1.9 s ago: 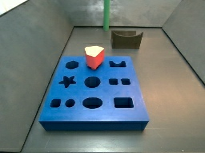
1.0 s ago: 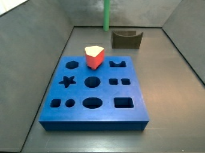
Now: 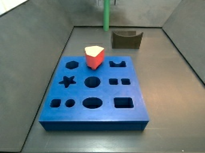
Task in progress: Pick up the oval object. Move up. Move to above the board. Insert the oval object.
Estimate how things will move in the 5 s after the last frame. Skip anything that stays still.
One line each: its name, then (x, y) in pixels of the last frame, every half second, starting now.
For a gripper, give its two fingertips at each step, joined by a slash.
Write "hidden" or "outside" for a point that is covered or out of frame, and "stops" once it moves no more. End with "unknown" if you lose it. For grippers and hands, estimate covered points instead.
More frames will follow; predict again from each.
green oval peg: (106, 15) (106, 15) (106, 15) (106, 14) (107, 10) (106, 7) (104, 3) (101, 3) (99, 6) (99, 10) (98, 13)
gripper: (115, 5)/(99, 6) (111, 6)/(104, 7) (111, 6)/(103, 7) (110, 6)/(103, 7) outside outside outside outside outside outside outside

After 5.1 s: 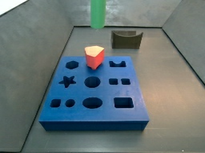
green oval peg: (98, 13) (94, 19) (90, 28) (86, 35) (84, 41) (85, 49) (80, 68) (86, 70) (90, 71) (93, 72) (96, 74)
gripper: outside outside outside outside (92, 20)/(87, 11) (91, 39)/(94, 28) (80, 62)/(85, 50) (89, 65)/(91, 54) (89, 67)/(91, 56) (93, 65)/(94, 54) (99, 65)/(99, 55)

